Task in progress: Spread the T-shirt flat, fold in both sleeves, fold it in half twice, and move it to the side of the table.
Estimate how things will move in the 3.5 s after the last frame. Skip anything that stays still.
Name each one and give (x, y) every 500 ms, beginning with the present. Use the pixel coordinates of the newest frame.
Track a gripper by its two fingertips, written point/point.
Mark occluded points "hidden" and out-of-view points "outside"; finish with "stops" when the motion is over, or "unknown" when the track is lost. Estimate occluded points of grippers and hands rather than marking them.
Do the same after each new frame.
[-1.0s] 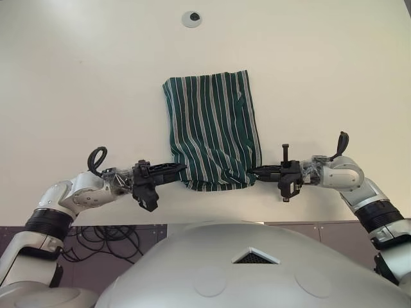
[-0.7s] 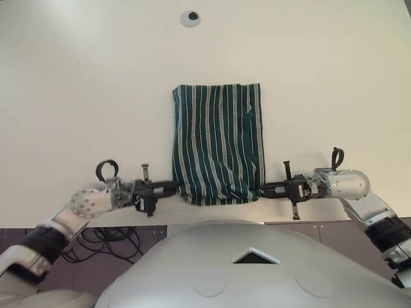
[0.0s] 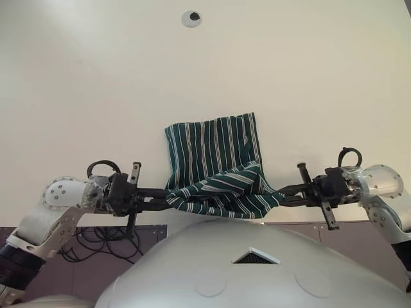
green striped T-shirt: (218, 168) (212, 142) (206, 132) (201, 125) (224, 113) (337, 86) (344, 85) (337, 87)
left gripper: (175, 194)/(175, 205) (171, 144)/(172, 150) (156, 110)/(161, 113) (139, 81)/(149, 81) (123, 57)/(136, 55) (108, 54)/(123, 51) (105, 45)/(121, 40) (115, 32)/(137, 31)
right gripper: (274, 203)/(272, 193) (252, 131)/(254, 125) (229, 114)/(234, 103) (206, 110)/(215, 93) (220, 100)/(230, 82) (353, 59)/(366, 60) (362, 9)/(392, 20) (288, 29)/(320, 26)

